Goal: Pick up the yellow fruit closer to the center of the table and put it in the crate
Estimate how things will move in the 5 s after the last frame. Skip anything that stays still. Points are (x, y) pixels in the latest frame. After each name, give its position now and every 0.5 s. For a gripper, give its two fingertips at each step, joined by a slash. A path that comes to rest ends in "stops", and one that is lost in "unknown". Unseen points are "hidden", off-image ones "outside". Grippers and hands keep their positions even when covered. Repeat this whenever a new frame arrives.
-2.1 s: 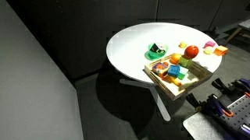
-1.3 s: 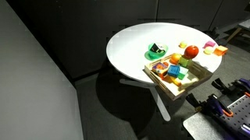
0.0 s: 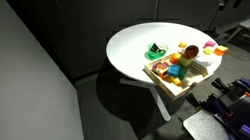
gripper: (235, 8)/(221, 12) (229, 12)/(215, 15) (227, 13)/(213, 16) (228, 12)/(214, 15) (227, 13)/(213, 17) (220, 17)/(207, 20) (210, 24)/(198, 26) (203, 29)/(192, 32) (198, 34)/(188, 36) (194, 35)/(184, 38) (192, 37)/(182, 40)

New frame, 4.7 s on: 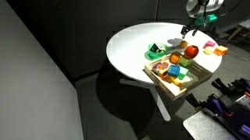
yellow lemon: (183, 44) (183, 44) (184, 44) (186, 43) (191, 39) (199, 35) (201, 33) (202, 31) (203, 30) (200, 32) (198, 33)
gripper: (193, 36)/(183, 39) (191, 38)/(182, 41) (190, 41)/(181, 44) (188, 42)/(182, 44) (195, 38)/(188, 41) (202, 34)/(195, 37) (206, 31)/(199, 34) (208, 27)/(201, 31) (206, 29)/(199, 32) (204, 32)/(196, 35) (201, 32)/(192, 35)

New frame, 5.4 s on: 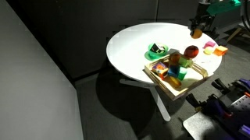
yellow lemon: (196, 33) (196, 33) (196, 33) (196, 33) (195, 33) (190, 33) (187, 37) (184, 44) (180, 52) (177, 58) (173, 63)
blue cube: (174, 71) (174, 71) (174, 71) (174, 71) (174, 71) (174, 71) (174, 71) (174, 71) (174, 71) (172, 74) (170, 77)
small red fruit: (165, 65) (165, 65) (165, 65) (165, 65) (165, 65) (165, 65) (165, 65) (165, 65) (165, 65) (168, 64) (170, 63)
gripper: (201, 33)/(192, 35) (201, 33)/(192, 35) (201, 33)/(192, 35) (201, 33)/(192, 35) (199, 33)/(191, 35) (194, 31)/(185, 34) (191, 34)/(183, 39) (187, 42)/(180, 47) (182, 49)/(177, 54) (179, 53)/(173, 58) (180, 52)/(172, 60)

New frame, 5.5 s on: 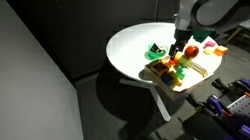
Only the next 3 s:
gripper: (181, 52)/(172, 59) (185, 45)/(176, 53) (193, 42)/(183, 49) (207, 37)/(195, 42) (222, 28)/(208, 32) (229, 18)/(214, 23) (230, 15)/(216, 20)

